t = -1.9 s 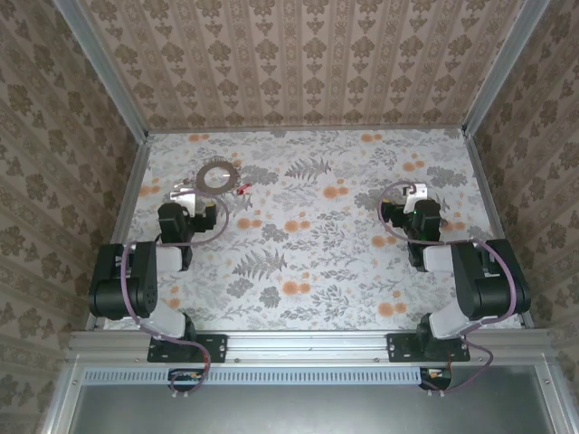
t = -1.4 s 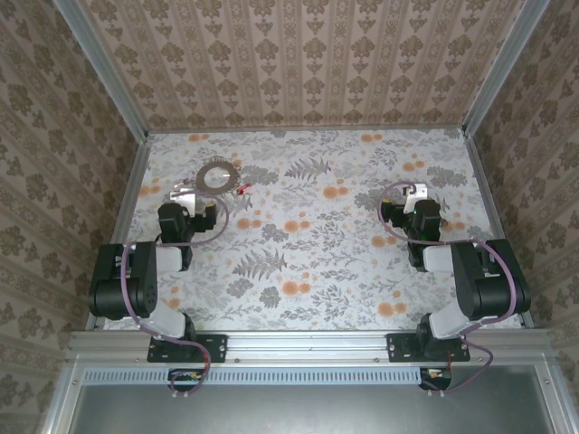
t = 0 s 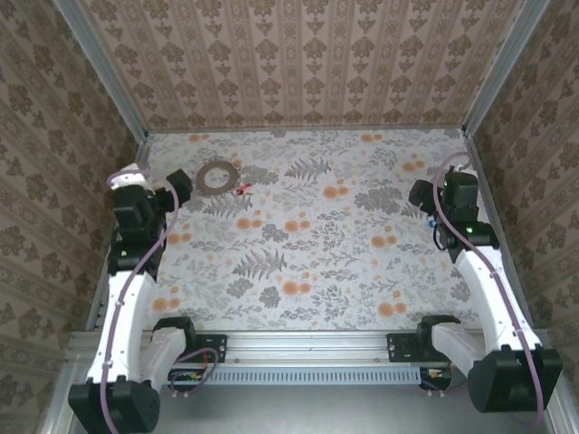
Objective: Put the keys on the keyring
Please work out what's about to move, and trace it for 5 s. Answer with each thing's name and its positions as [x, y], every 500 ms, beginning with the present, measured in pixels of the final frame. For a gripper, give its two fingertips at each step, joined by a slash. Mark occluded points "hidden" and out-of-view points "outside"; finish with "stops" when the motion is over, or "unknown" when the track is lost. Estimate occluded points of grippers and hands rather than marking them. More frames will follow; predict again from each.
metal keyring disc with tagged keys: [217, 177] [217, 177] [217, 177] [229, 189] [264, 218] [289, 237] stops
key with blue tag: [437, 223] hidden hidden hidden hidden [437, 223] [434, 222] [430, 219] [426, 222] [416, 231] [407, 241]
robot's left gripper: [147, 189]/[178, 173] [195, 172]/[224, 164] [228, 182]/[251, 174] [247, 195]/[272, 191] [288, 231]/[312, 234] [317, 202]/[341, 221] [276, 207]/[302, 227] [254, 197]/[282, 215] [250, 194]/[279, 210] stops
robot's right gripper: [422, 188]/[451, 200] [409, 214]/[437, 228] [415, 214]/[445, 228] [418, 212]/[448, 226] [419, 211]/[445, 229] [440, 218]/[448, 228] [434, 217]/[444, 229] [419, 219]/[431, 228] [432, 213]/[443, 221] [424, 222]/[430, 225] [380, 242]/[385, 244]

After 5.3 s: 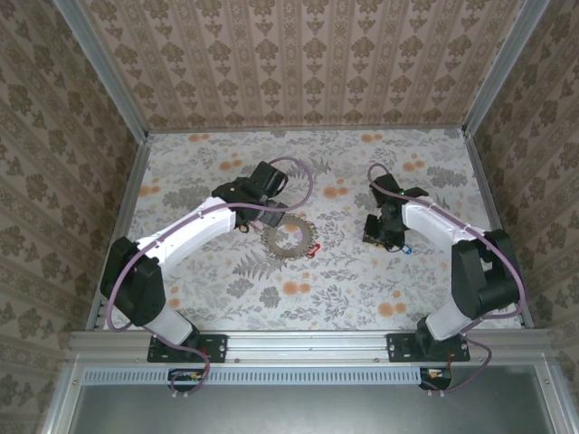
robot's right gripper: [369, 242]/[378, 245] [399, 231]/[406, 233] [398, 235]/[406, 237] [396, 240]/[403, 241] [397, 241]/[402, 242] [394, 239]/[402, 241] [399, 239]/[403, 240] [402, 238]/[403, 238] stops

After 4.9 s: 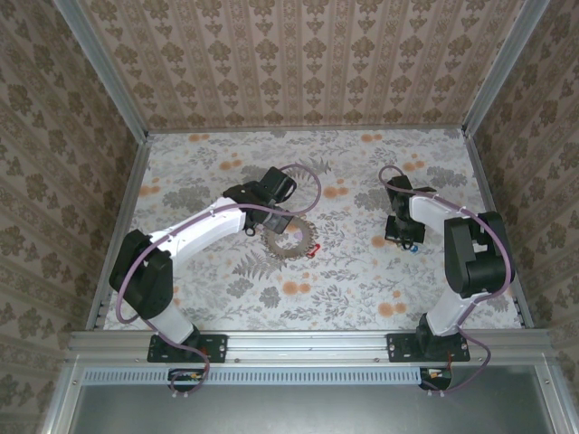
key with blue tag: [408, 246] hidden hidden [352, 283] stops
robot's left gripper: [252, 199]/[279, 217] [253, 198]/[280, 217] [242, 195]/[271, 211] [243, 203]/[273, 210] [221, 218]/[252, 220] [215, 231]/[246, 228] [199, 241]/[224, 225] [204, 247]/[228, 231] stops
robot's right gripper: [403, 242]/[404, 242] [389, 241]/[390, 241] [347, 281]/[350, 281] [349, 275]/[358, 273] [323, 249]/[332, 247] [302, 245]/[309, 242] [283, 263]/[287, 254] [282, 254]/[279, 247] [277, 257]/[274, 250] [272, 257]/[269, 250] [271, 258]/[270, 250]

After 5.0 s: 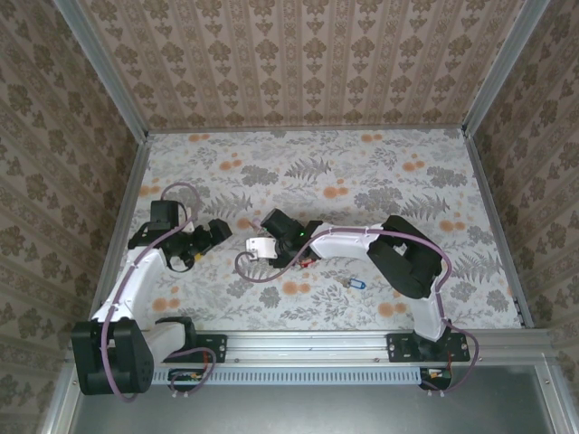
robot's left gripper: [205, 251]/[228, 234] [205, 251]/[228, 234] [206, 253]/[229, 236] [207, 256]/[230, 239] [208, 256]/[230, 240] [208, 257]/[230, 241] [208, 256]/[230, 240] [224, 226]/[247, 227] [263, 230]/[272, 254] [282, 228]/[282, 251] [280, 227]/[278, 251]
robot's right gripper: [271, 258]/[270, 250] [274, 258]/[274, 253] [287, 272]/[283, 263] [278, 278]/[276, 267] [285, 269]/[287, 262] [277, 268]/[281, 258] [282, 264]/[283, 263] [287, 259]/[288, 258] [297, 244]/[297, 243] [295, 249]/[295, 248] [301, 259]/[301, 258]

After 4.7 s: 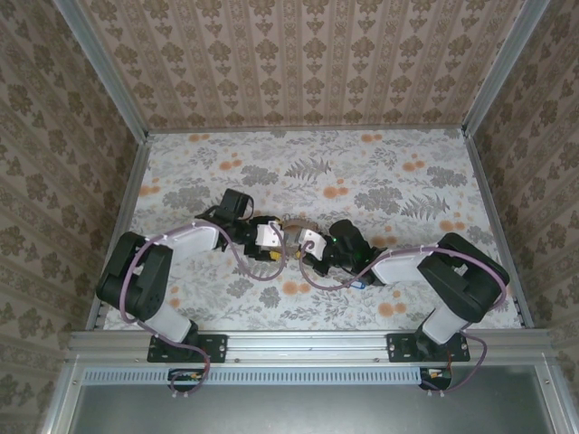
metal keyring disc with tagged keys: [297, 238] [296, 235] [296, 234] [296, 232] [296, 231] [295, 231] [296, 229] [296, 227] [296, 226] [298, 224] [299, 222]
robot's left gripper: [282, 231]/[279, 254] [274, 217]/[275, 244] [240, 218]/[254, 242] [228, 222]/[246, 240] stops
robot's right gripper: [297, 253]/[298, 253] [301, 260]/[303, 256] [304, 266]/[307, 259] [301, 261]/[304, 254] [302, 255]/[306, 249] [298, 256]/[303, 247] [301, 252]/[304, 246] [306, 247]/[308, 244] [302, 253]/[307, 244] [301, 248]/[306, 239] [309, 238]/[310, 237]

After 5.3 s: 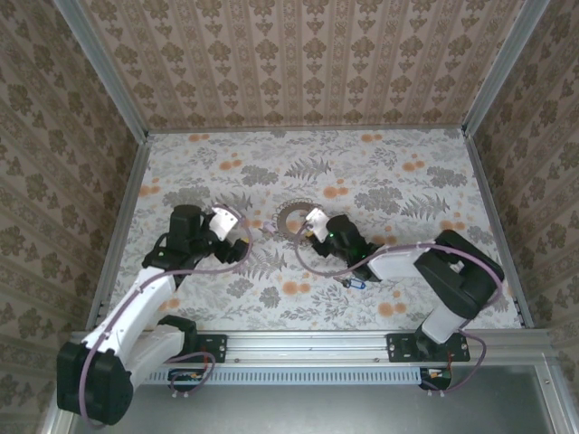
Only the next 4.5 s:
metal keyring disc with tagged keys: [299, 222] [299, 222] [299, 222] [299, 222] [299, 222] [299, 222] [299, 222] [299, 222] [293, 228] [283, 222]
robot's left gripper: [232, 223]/[250, 240] [253, 195]/[271, 198] [228, 217]/[247, 212] [227, 217]/[247, 212] [227, 217]/[247, 212] [227, 217]/[247, 212] [228, 217]/[247, 212] [229, 217]/[248, 213] [238, 189]/[254, 197] [262, 204]/[273, 223]
robot's right gripper: [310, 231]/[316, 224] [319, 220]/[327, 218] [306, 241]/[312, 240] [309, 237]/[316, 235] [310, 240]/[318, 238] [314, 236]/[320, 234] [317, 232]/[322, 231] [319, 231]/[320, 231] [304, 222]/[305, 221] [289, 215]/[289, 214]

